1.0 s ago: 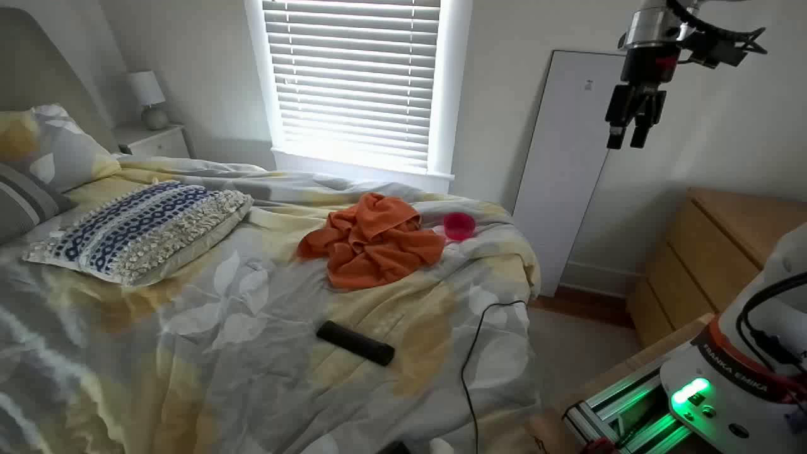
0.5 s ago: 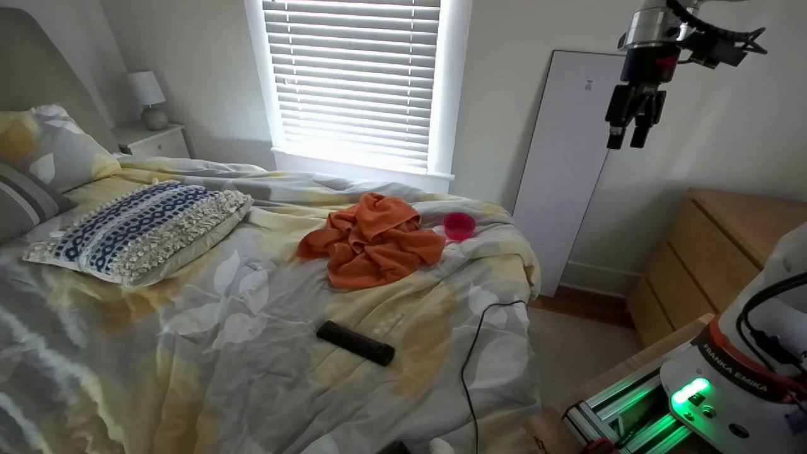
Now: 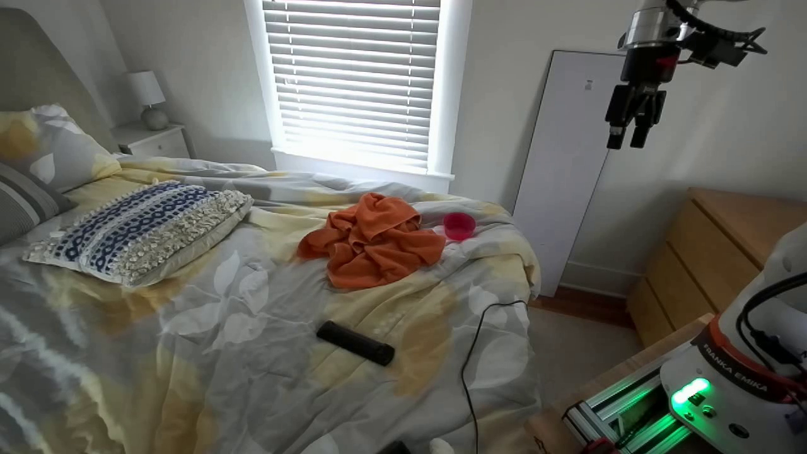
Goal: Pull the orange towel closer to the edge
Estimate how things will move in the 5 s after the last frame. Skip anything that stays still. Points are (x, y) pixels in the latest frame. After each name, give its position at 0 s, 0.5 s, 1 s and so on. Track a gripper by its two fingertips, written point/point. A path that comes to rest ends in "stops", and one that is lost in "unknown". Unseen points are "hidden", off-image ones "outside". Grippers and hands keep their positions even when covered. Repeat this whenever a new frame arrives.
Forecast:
gripper: (636, 148)/(615, 150) (636, 148)/(615, 150) (609, 142)/(588, 144) (517, 151)/(496, 157) (480, 168)/(455, 167) (461, 187)/(435, 181) (461, 182)/(434, 176) (444, 205)/(418, 194) (428, 221)/(406, 205) (424, 221)/(408, 203) (414, 220)/(401, 200)

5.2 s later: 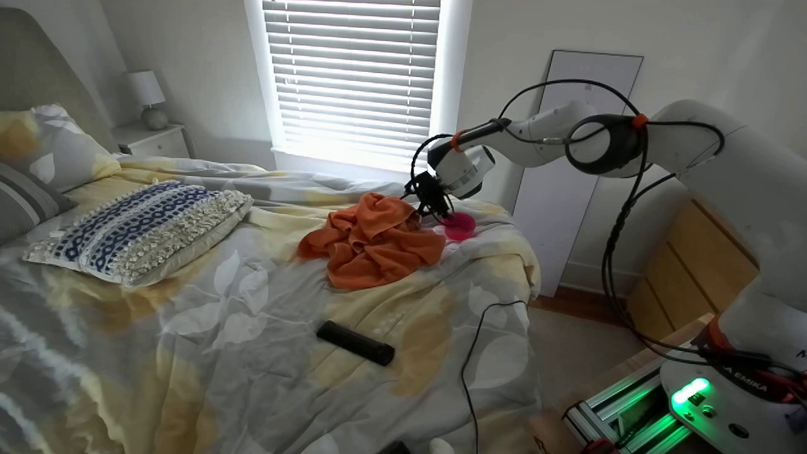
orange towel: (375, 242) (375, 242) (375, 241) (381, 241) (401, 245) (436, 252) (469, 258) (488, 263) (501, 265) (506, 265) (484, 282)
gripper: (411, 215)/(401, 200) (401, 214)/(399, 211) (407, 219)/(406, 218) (446, 211)/(445, 210) (501, 216)/(498, 216) (550, 222)/(547, 222) (596, 222)/(593, 222) (617, 226)/(614, 227) (633, 225)/(630, 226) (630, 221)/(627, 222) (596, 211)/(577, 213)

